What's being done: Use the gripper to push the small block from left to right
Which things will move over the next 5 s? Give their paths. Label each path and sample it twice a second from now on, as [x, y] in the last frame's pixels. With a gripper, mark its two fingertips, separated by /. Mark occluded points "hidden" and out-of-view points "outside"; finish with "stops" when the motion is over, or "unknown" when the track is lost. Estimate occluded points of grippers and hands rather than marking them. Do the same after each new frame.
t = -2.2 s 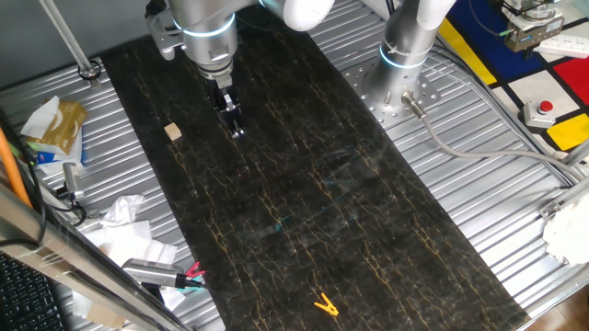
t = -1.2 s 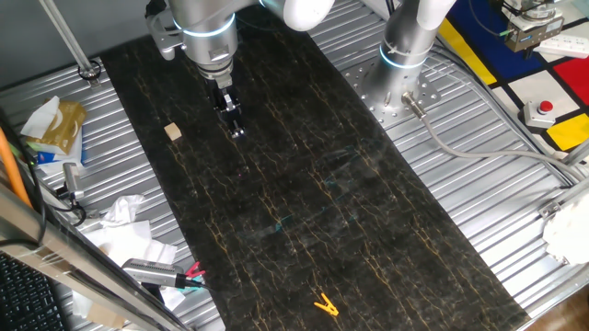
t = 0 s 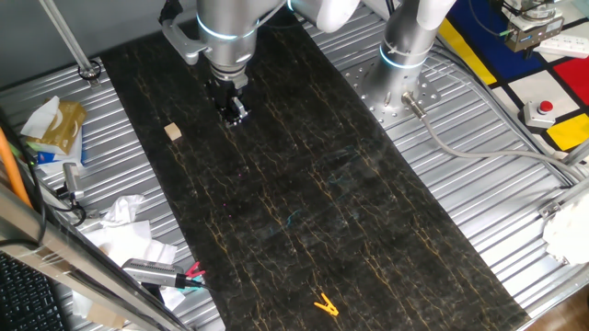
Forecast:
gripper: [229, 126]/[224, 119] [227, 123]/[226, 122] [227, 123]/[226, 122] [227, 123]/[226, 122] [227, 123]/[226, 122] [227, 123]/[226, 122] [232, 129]/[220, 116] [236, 132]/[217, 111] [231, 133]/[212, 112] [222, 131]/[201, 110] [208, 128]/[188, 109]

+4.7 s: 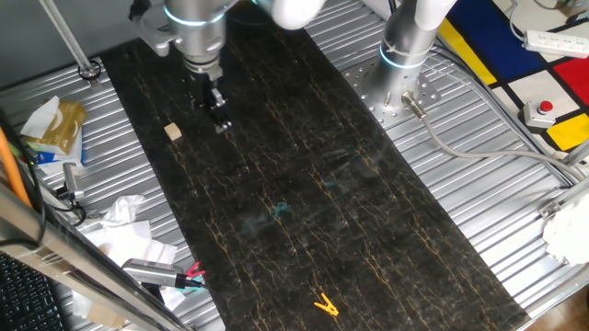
gripper: [219, 130]/[199, 110] [206, 128]/[186, 108] [192, 129]/[173, 109] [185, 125]/[166, 106] [180, 126]/[161, 107] [176, 130]/[157, 111] [171, 133]/[153, 113] [168, 134]/[150, 114] [169, 130]/[151, 111] [172, 129]/[154, 111] [174, 128]/[161, 114]

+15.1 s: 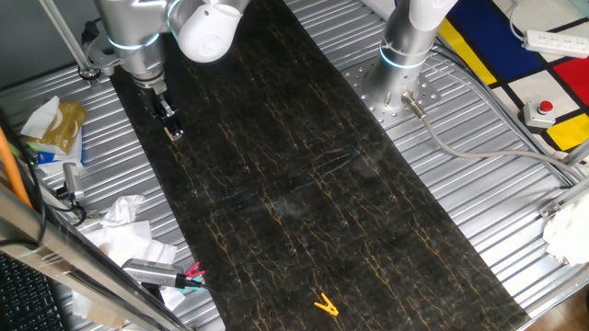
small wooden block: [173, 131] [173, 131] [173, 131] [174, 132] [175, 135] [175, 137] [176, 140] [177, 143] [177, 147] [180, 153] [182, 158]
gripper: [176, 138]/[159, 121] [179, 140]/[163, 122] [183, 140]/[168, 122] [183, 144]/[169, 126] [182, 148]/[169, 129] [182, 149]/[170, 131] [182, 154]/[170, 135] [182, 156]/[171, 137] [183, 160]/[172, 140] [184, 166]/[174, 145] [185, 171]/[177, 154]

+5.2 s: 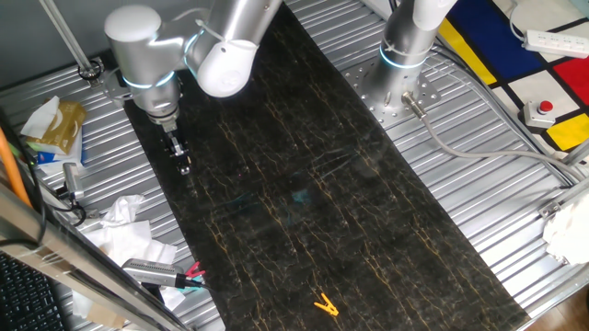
small wooden block: [182, 160] [184, 165] [186, 170] [188, 174] [191, 179] [194, 188] [194, 192] stops
gripper: [185, 172]/[178, 156] [187, 177]/[181, 160] [190, 184]/[182, 162] [192, 187]/[185, 166] [196, 194]/[189, 172] [199, 200]/[192, 178] [198, 206]/[192, 183] [197, 209]/[191, 186] stops

